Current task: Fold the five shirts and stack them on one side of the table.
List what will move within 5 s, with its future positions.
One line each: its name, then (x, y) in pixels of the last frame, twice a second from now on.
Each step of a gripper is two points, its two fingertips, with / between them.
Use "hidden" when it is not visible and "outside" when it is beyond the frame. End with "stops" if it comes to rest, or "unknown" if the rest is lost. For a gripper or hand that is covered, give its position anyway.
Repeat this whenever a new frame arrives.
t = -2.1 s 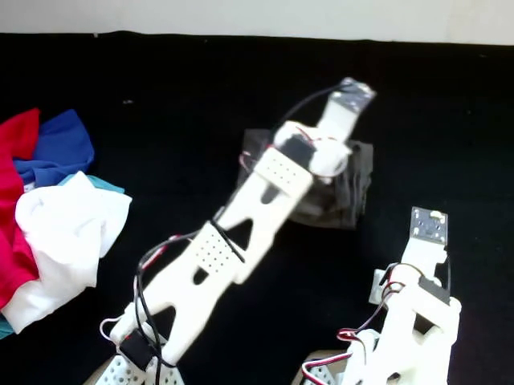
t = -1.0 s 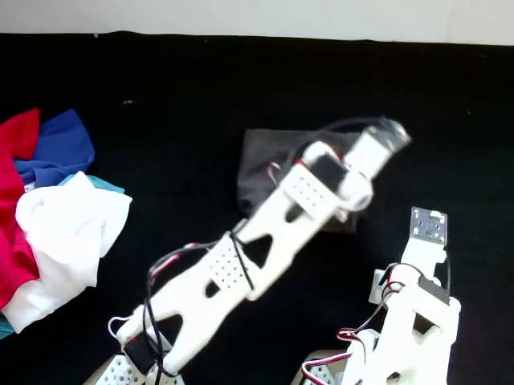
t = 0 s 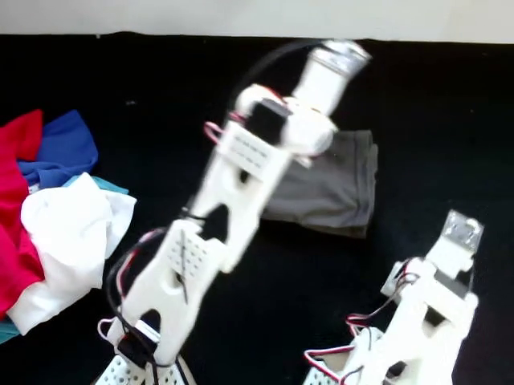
left gripper: (296, 157)/(301, 160) (256, 169)/(261, 171) (216, 181)/(221, 183) (184, 191)/(190, 192) stops
right gripper: (392, 278)/(410, 287) (375, 248)/(394, 254) (359, 218)/(377, 221) (350, 192)/(369, 194) (381, 190)/(399, 193) (353, 191)/(372, 192) (352, 200)/(369, 201) (351, 208)/(366, 209) (353, 212)/(366, 213) (358, 207)/(372, 209) (363, 202)/(378, 205)

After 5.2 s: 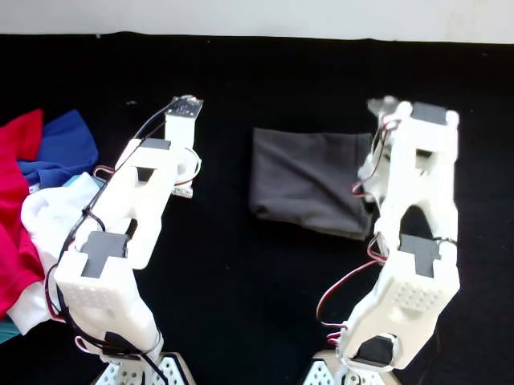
gray shirt: (314, 182) (314, 182) (317, 179) (320, 176) (320, 177) (320, 177) (320, 177) (323, 177) (401, 155) (428, 145) (432, 143)
right gripper: (365, 201)/(380, 203) (374, 142)/(394, 145) (360, 141)/(378, 144) (379, 133)/(398, 136) (381, 133)/(400, 136) (363, 152)/(381, 155) (344, 171)/(361, 174) (351, 174)/(359, 175) (428, 158)/(434, 161) (450, 151)/(459, 155) (463, 137)/(478, 144)

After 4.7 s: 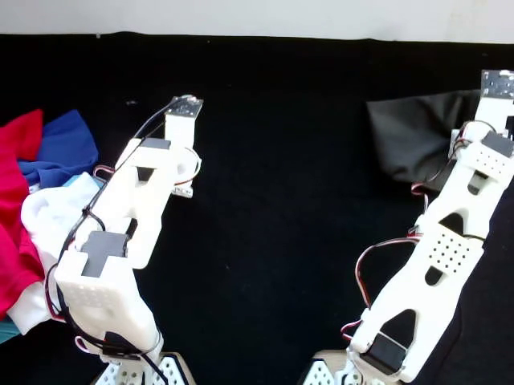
red shirt: (14, 207) (14, 207) (14, 207) (14, 207) (14, 207) (14, 207) (14, 207) (14, 207) (14, 207) (14, 203) (33, 184)
left gripper: (184, 191)/(190, 192) (184, 191)/(190, 192) (184, 191)/(190, 192) (184, 191)/(190, 192) (184, 191)/(190, 192) (183, 190)/(188, 191) (138, 183)/(144, 183) (26, 197)/(39, 201) (3, 222)/(18, 232) (5, 225)/(13, 232) (41, 157)/(47, 160)
right gripper: (452, 149)/(463, 153) (471, 128)/(488, 137) (413, 158)/(432, 162) (355, 187)/(376, 188) (309, 212)/(332, 209) (308, 217)/(331, 215) stops

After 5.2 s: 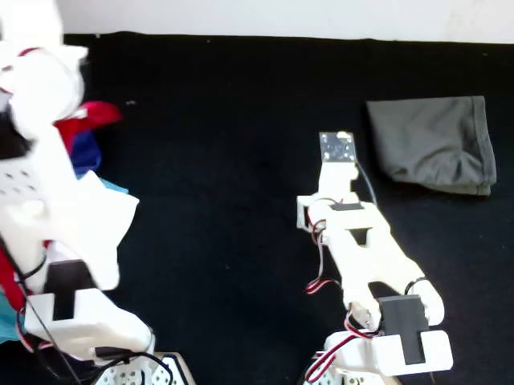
red shirt: (47, 172) (157, 124) (171, 116) (259, 122) (277, 132) (254, 151) (251, 166) (251, 169) stops
blue shirt: (63, 156) (58, 191) (73, 189) (87, 181) (93, 176) (93, 176) (86, 174) (56, 159) (43, 153) stops
white shirt: (74, 243) (64, 253) (63, 255) (63, 255) (63, 255) (63, 255) (62, 255) (46, 248) (40, 249) (42, 254) (43, 254)
left gripper: (64, 112)/(71, 115) (198, 28)/(204, 31) (263, 22)/(269, 26) (353, 12)/(360, 16) (253, 46)/(260, 49) (151, 133)/(160, 137) (97, 195)/(116, 203) (27, 215)/(41, 215) (18, 194)/(39, 193) (124, 198)/(151, 214) (184, 220)/(205, 239)

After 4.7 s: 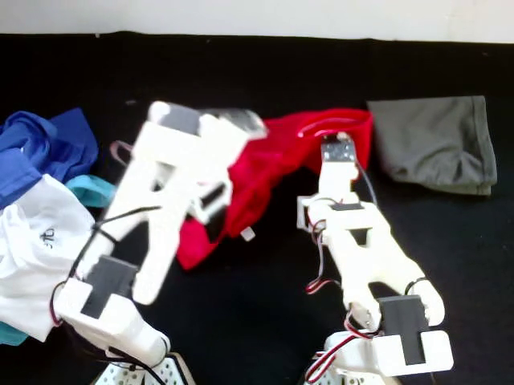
red shirt: (251, 171) (251, 171) (256, 170) (252, 166) (246, 162) (239, 160) (239, 160) (239, 160) (238, 158) (235, 161) (218, 192)
left gripper: (186, 215)/(214, 241) (182, 223)/(200, 238) (174, 196)/(182, 201) (157, 176)/(168, 182) (137, 160)/(155, 168) (182, 186)/(207, 200) (213, 207)/(236, 223) (218, 213)/(238, 224) (220, 202)/(226, 205) (215, 191)/(221, 194) (190, 184)/(195, 187)
right gripper: (308, 216)/(331, 214) (308, 216)/(331, 214) (308, 216)/(331, 214) (308, 216)/(331, 214) (308, 216)/(331, 214) (308, 216)/(331, 214) (308, 216)/(331, 214) (308, 216)/(331, 214) (308, 216)/(331, 214) (311, 213)/(335, 212) (297, 225)/(324, 218)

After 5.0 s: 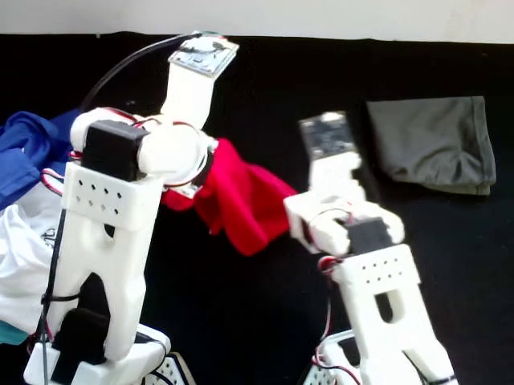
red shirt: (218, 192) (214, 204) (210, 215) (239, 186) (247, 171) (250, 194) (253, 202) (253, 201) (253, 200) (253, 194) (251, 184)
left gripper: (190, 184)/(195, 187) (173, 191)/(178, 192) (156, 197)/(161, 198) (158, 192)/(164, 193) (147, 180)/(153, 182) (156, 193)/(161, 195) (163, 205)/(169, 206) (162, 202)/(168, 204) stops
right gripper: (297, 225)/(324, 218) (276, 228)/(295, 222) (255, 231)/(265, 226) (314, 175)/(322, 173) (351, 152)/(357, 152) (330, 165)/(338, 164) (322, 163)/(339, 161) (273, 206)/(293, 199) (253, 246)/(266, 239) (280, 214)/(285, 212) (308, 162)/(314, 161)

